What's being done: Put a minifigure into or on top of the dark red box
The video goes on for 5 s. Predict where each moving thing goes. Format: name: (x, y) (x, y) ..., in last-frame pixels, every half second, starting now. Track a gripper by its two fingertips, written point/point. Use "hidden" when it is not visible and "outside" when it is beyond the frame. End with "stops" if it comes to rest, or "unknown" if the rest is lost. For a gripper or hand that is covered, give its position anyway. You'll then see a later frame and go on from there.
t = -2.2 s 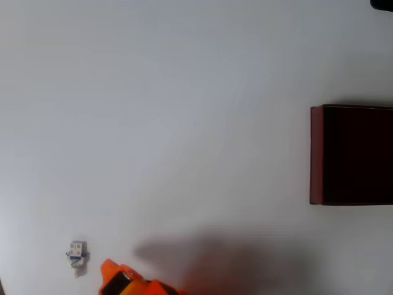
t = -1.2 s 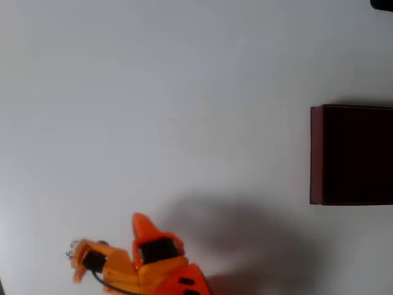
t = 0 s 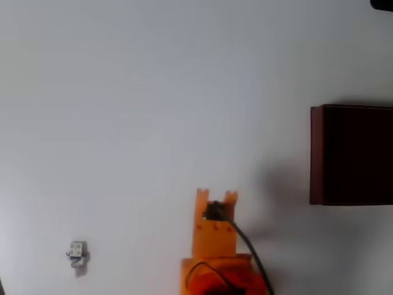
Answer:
white minifigure: (76, 256) (76, 256) hidden (76, 255) (76, 249) (76, 233) (76, 233) hidden hidden hidden hidden
gripper: (205, 258)/(215, 259) (116, 268)/(127, 268) (76, 282)/(88, 282) (69, 281)/(80, 280) (60, 271)/(73, 270) (71, 264)/(84, 264) (50, 258)/(64, 262) (50, 241)/(63, 246) (53, 231)/(64, 236) (47, 226)/(50, 227) (64, 219)/(77, 223)

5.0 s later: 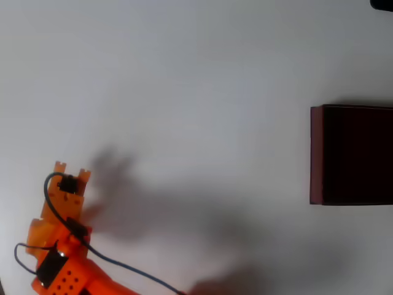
white minifigure: hidden hidden hidden (55, 200) (49, 195) hidden hidden hidden (61, 181) (63, 179) (65, 178)
gripper: (64, 219)/(77, 223) (61, 216)/(77, 220) (44, 221)/(60, 227) (31, 208)/(47, 213) (29, 186)/(43, 190) (56, 189)/(70, 195) (64, 195)/(79, 202) (38, 195)/(57, 201) (49, 191)/(69, 195) (51, 190)/(71, 194) (45, 190)/(59, 192)

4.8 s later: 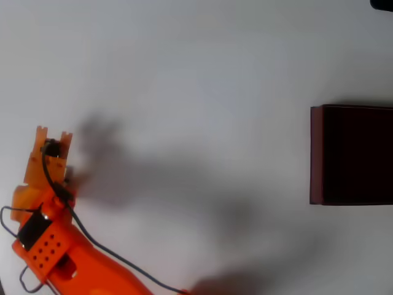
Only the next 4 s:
white minifigure: (65, 178) hidden hidden hidden hidden hidden (364, 135) stops
gripper: (46, 190)/(65, 193) (41, 190)/(47, 191) (81, 190)/(87, 190) (241, 178)/(248, 177) (344, 169)/(350, 168) (350, 170)/(367, 169) (291, 177)/(306, 169) (171, 226)/(171, 226) (126, 244)/(126, 244)

